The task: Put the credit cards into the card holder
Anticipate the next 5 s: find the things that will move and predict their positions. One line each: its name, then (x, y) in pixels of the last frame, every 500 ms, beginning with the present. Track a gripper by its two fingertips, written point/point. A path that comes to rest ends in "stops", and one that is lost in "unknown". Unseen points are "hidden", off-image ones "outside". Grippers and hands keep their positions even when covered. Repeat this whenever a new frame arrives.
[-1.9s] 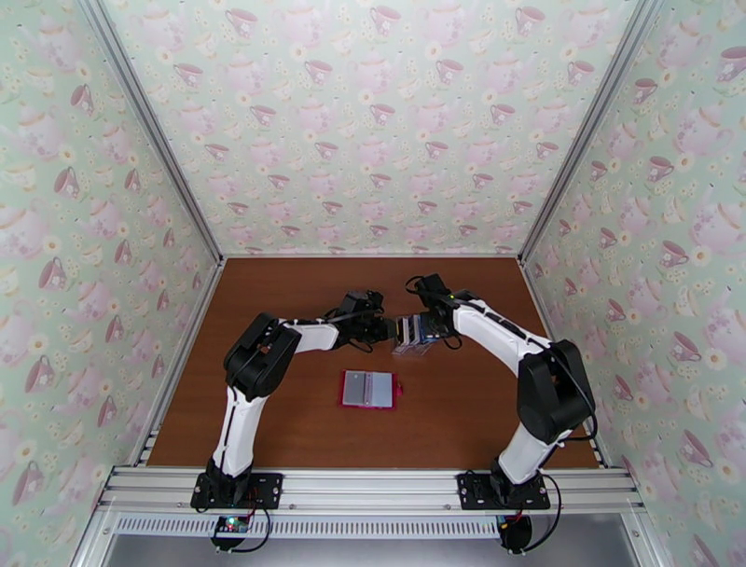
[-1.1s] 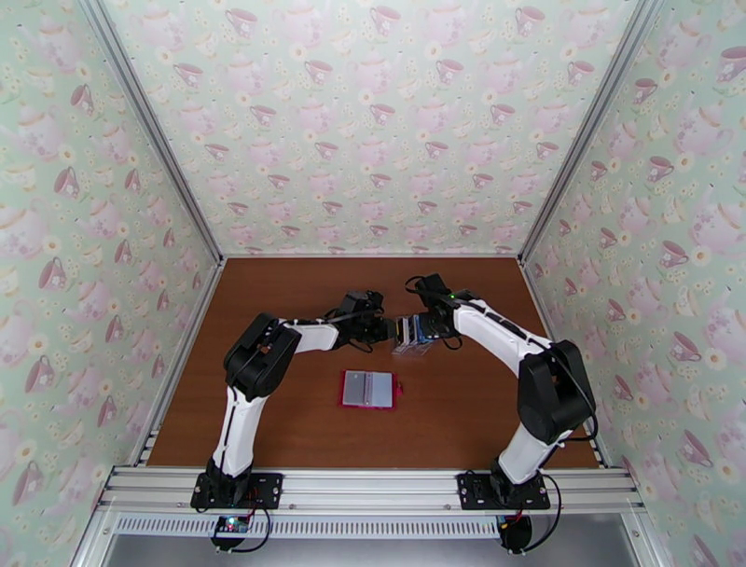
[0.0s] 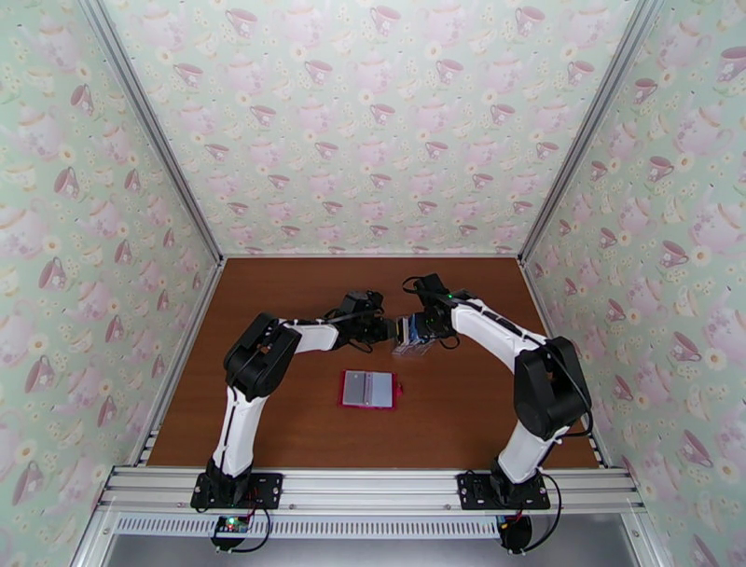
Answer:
blue credit card: (416, 328) (414, 328) (411, 329) (409, 329) (406, 329) (404, 329) (406, 329) (405, 329) (402, 328) stops
right gripper: (417, 327)/(422, 327) (415, 326)/(420, 327) (412, 326)/(417, 327) (410, 324)/(415, 326) (407, 326)/(411, 327) (406, 324)/(410, 326) (407, 324)/(411, 326) (406, 324)/(411, 325) (403, 322)/(408, 323) (401, 324)/(405, 325) (398, 326)/(403, 327)

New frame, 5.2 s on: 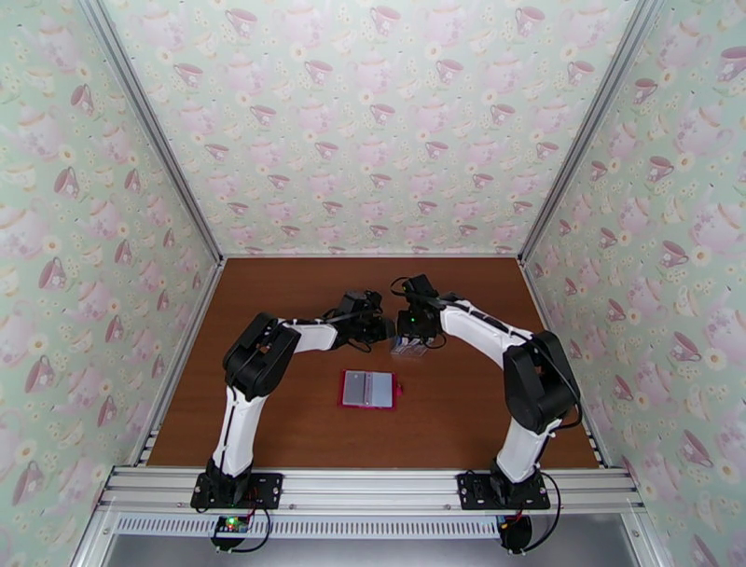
right gripper: (396, 328)/(402, 329) (401, 327)/(408, 328) (410, 324)/(417, 325) (414, 327)/(421, 328) (418, 328)/(425, 329) (422, 326)/(429, 327) (418, 323)/(425, 324) (409, 326)/(415, 327) (408, 326)/(412, 327) (403, 328)/(407, 329) (393, 342)/(396, 343)

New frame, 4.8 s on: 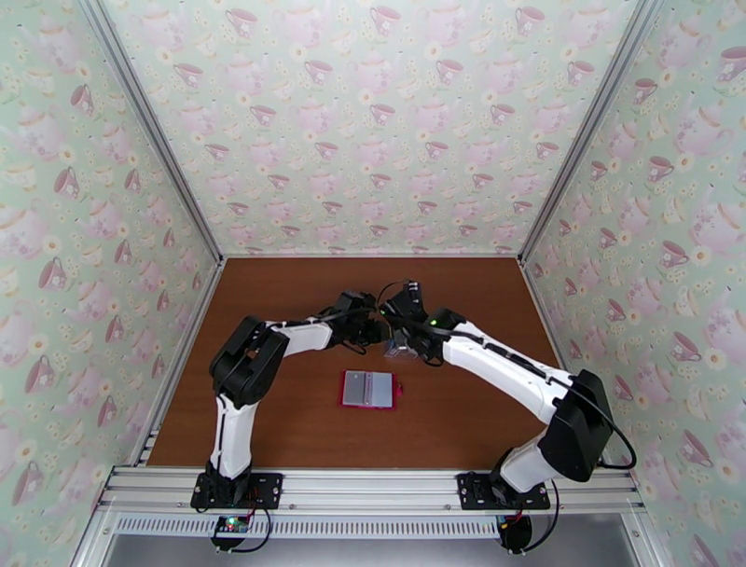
black credit card: (399, 336) hidden hidden (379, 386) stops
left gripper: (388, 330)/(387, 336) (375, 335)/(374, 341) (364, 354)/(363, 360) (356, 368)/(355, 374) (353, 376)/(352, 382) (352, 380)/(351, 386) stops
right gripper: (397, 331)/(401, 332) (386, 357)/(389, 358) (381, 373)/(384, 376) (380, 382)/(382, 385) stops

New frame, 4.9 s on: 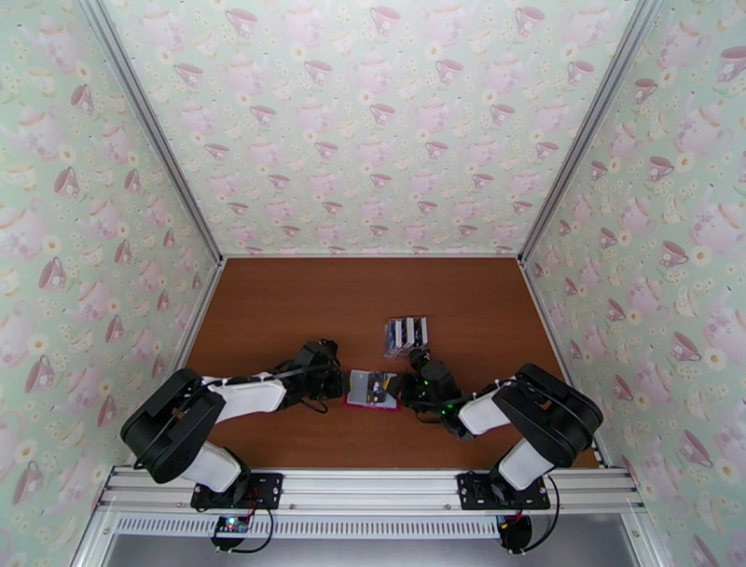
right gripper: (385, 383)/(387, 387) (385, 383)/(387, 387) (382, 385)/(385, 390) (379, 385)/(382, 389) (376, 384)/(379, 389) (373, 384)/(377, 389) (368, 385)/(374, 389) (367, 379)/(374, 383) (366, 372)/(373, 377) (374, 376)/(381, 380) (378, 382)/(384, 386)

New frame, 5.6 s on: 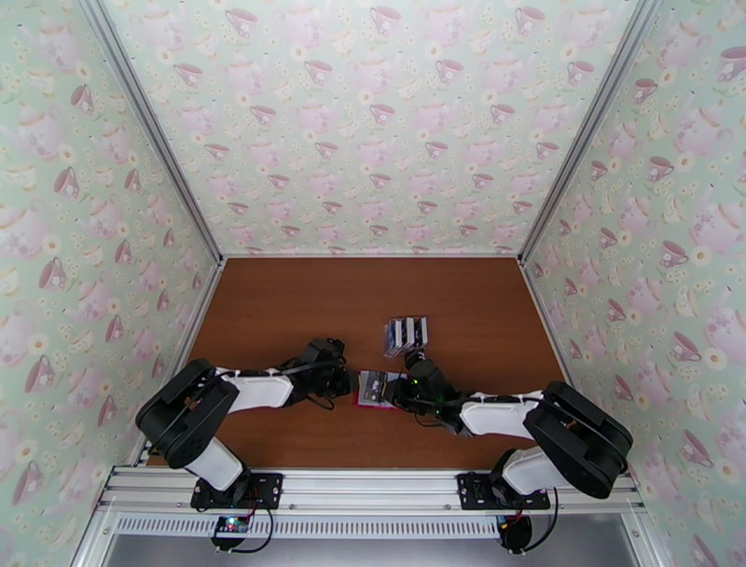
right gripper: (384, 389)/(387, 393) (381, 387)/(384, 392) (385, 387)/(388, 392) (383, 387)/(387, 392) (382, 387)/(386, 392) (381, 384)/(386, 389) (393, 386)/(397, 391) (401, 388)/(406, 393) (406, 389)/(412, 394) (402, 386)/(409, 393) (400, 383)/(408, 391)

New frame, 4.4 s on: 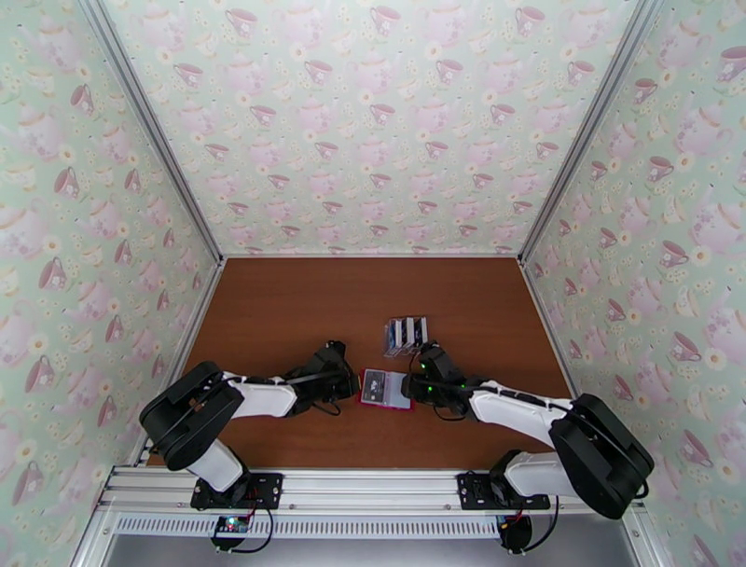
left gripper: (359, 383)/(358, 389) (359, 383)/(358, 389) (359, 383)/(358, 389) (360, 383)/(359, 389) (358, 385)/(357, 391) (350, 388)/(349, 394) (342, 391)/(341, 397) (345, 386)/(344, 392) (362, 377)/(359, 383) (371, 384)/(367, 390) (362, 395)/(360, 400)
right gripper: (402, 386)/(409, 393) (401, 384)/(408, 391) (399, 381)/(407, 389) (390, 377)/(399, 386) (377, 374)/(390, 384) (368, 372)/(385, 383) (358, 370)/(380, 383) (361, 367)/(382, 379) (376, 368)/(388, 377) (379, 378)/(387, 383) (375, 383)/(382, 387)

